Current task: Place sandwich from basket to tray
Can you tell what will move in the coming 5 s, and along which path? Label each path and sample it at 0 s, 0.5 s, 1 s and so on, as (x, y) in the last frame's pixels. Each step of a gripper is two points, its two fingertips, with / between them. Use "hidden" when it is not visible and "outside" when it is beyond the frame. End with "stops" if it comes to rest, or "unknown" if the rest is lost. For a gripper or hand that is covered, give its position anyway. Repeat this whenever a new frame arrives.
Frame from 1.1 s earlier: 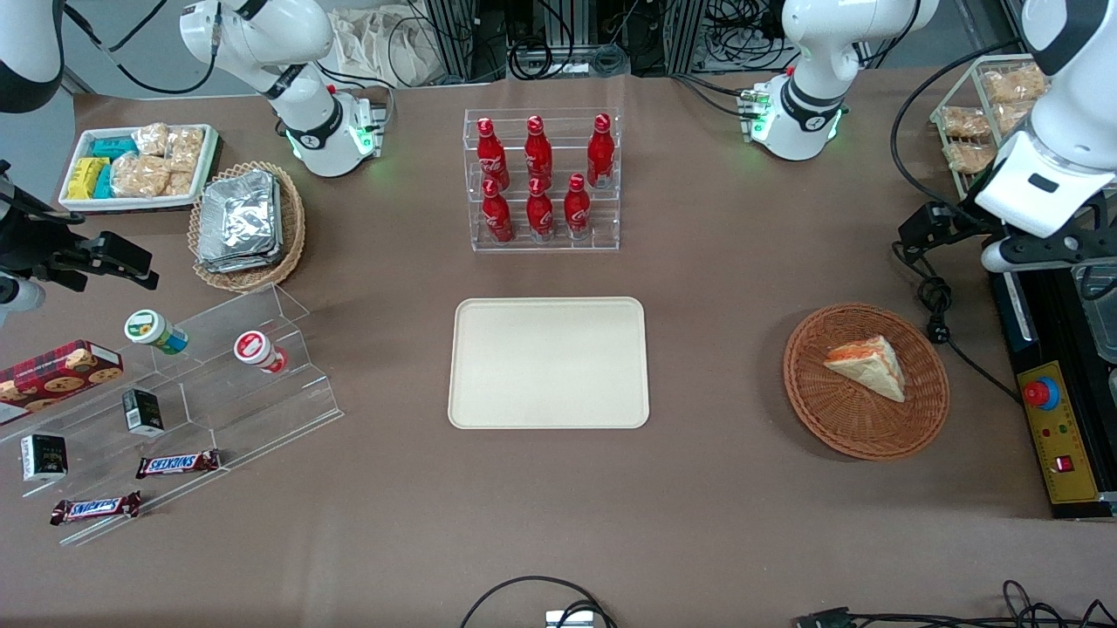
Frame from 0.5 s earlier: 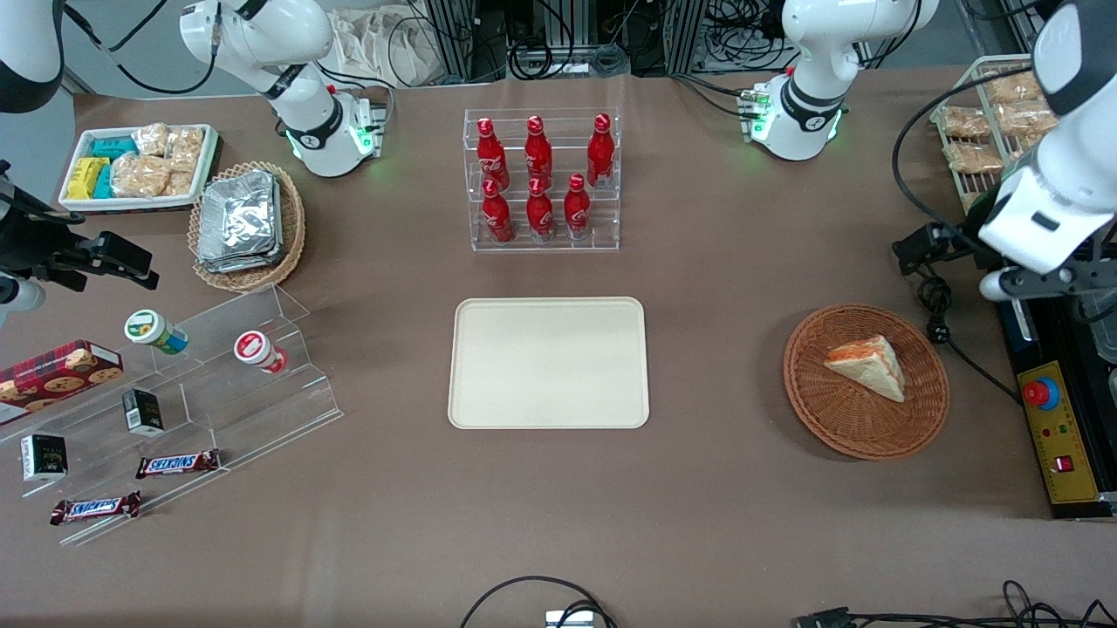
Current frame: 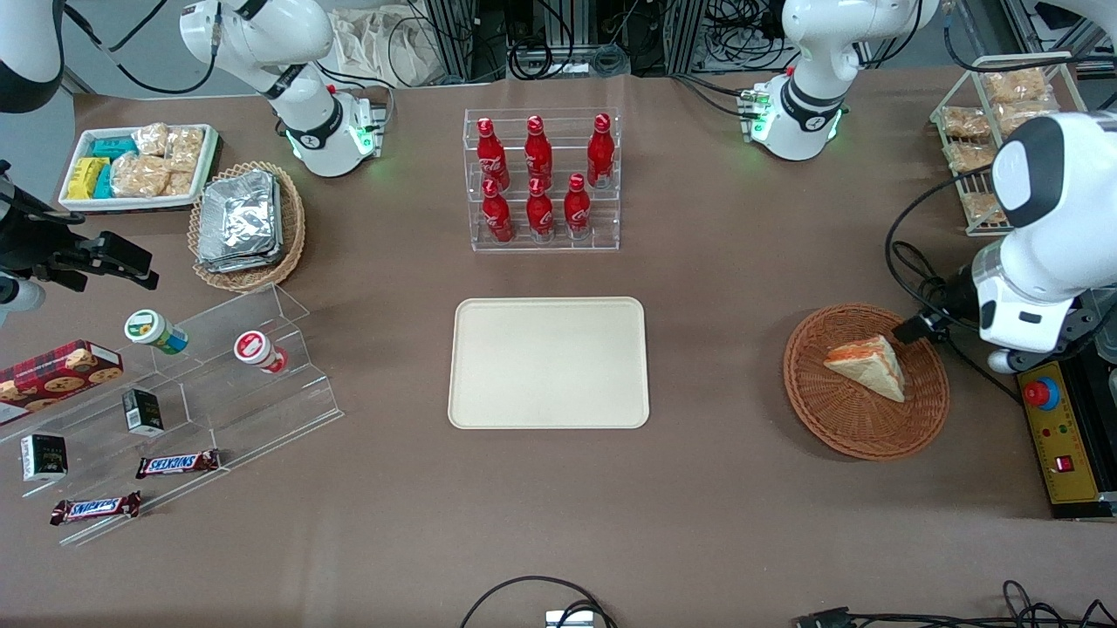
wrapped triangular sandwich: (869, 365) (869, 365) (869, 366) (867, 372) (874, 348) (757, 337) (634, 326) (627, 343) (621, 359) (616, 372) (618, 363)
gripper: (898, 334)/(944, 305) (884, 375)/(901, 333) (867, 384)/(881, 344) (865, 374)/(871, 358) (872, 340)/(879, 333) (775, 298)/(786, 295) (634, 288)/(643, 288) (621, 334)/(629, 334) (605, 345)/(628, 346) (604, 346)/(654, 343) (697, 346)/(755, 337)

